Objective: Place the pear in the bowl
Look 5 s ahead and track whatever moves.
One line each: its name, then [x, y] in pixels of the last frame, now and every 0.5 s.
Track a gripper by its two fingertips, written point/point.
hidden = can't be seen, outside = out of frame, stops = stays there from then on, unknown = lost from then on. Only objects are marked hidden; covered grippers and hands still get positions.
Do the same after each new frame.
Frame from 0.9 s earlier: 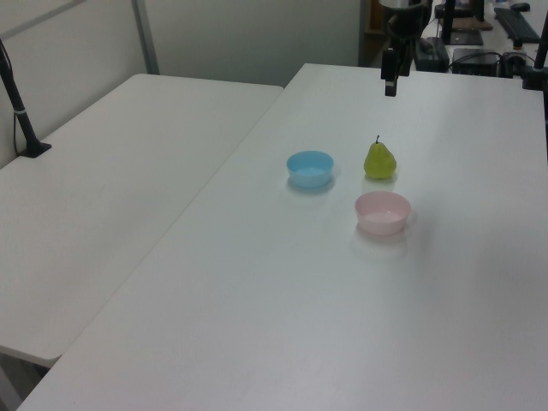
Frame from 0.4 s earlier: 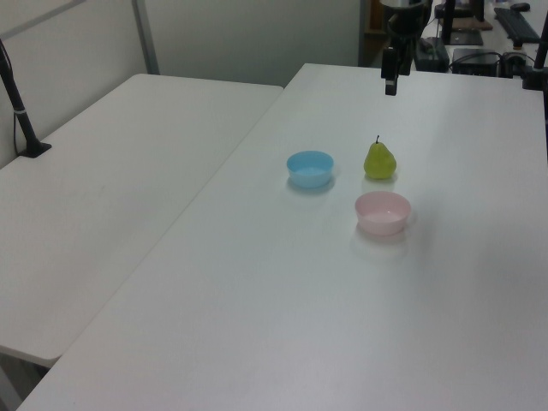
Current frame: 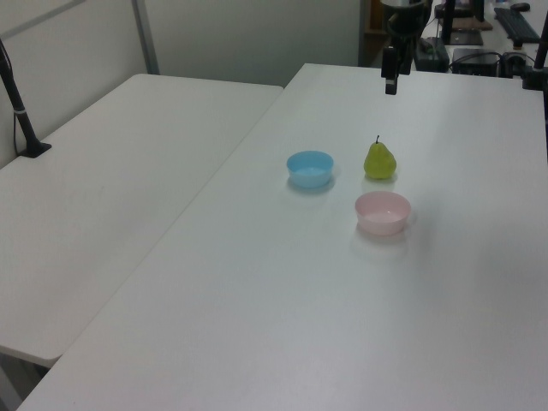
green pear: [380, 162] [380, 162] [380, 162] [380, 162] [380, 161] [380, 153] [385, 126] [390, 97] [381, 125] [384, 164] [381, 193]
gripper: [404, 75]/[391, 94] [402, 66]/[390, 83] [394, 87]/[387, 105] [386, 125]/[381, 143] [379, 153]/[375, 171] [378, 158]/[376, 171] [383, 121]/[380, 134] [388, 92]/[384, 104] [378, 117]/[372, 131] [382, 155]/[378, 172] [379, 186]/[376, 203]

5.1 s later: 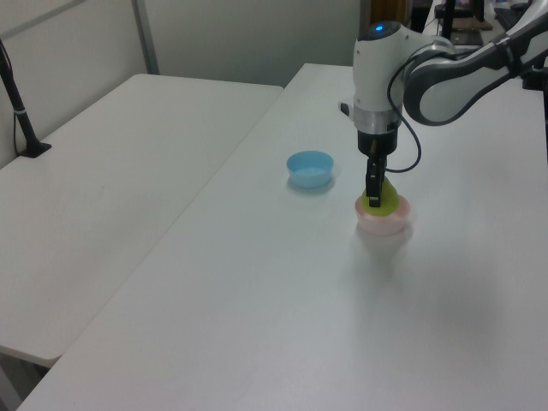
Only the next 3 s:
gripper: [378, 189]/[375, 206] [374, 198]/[370, 214] [375, 195]/[371, 212] [381, 176]/[375, 200] [393, 118]/[383, 141] [406, 78]/[391, 96] [408, 75]/[393, 94]

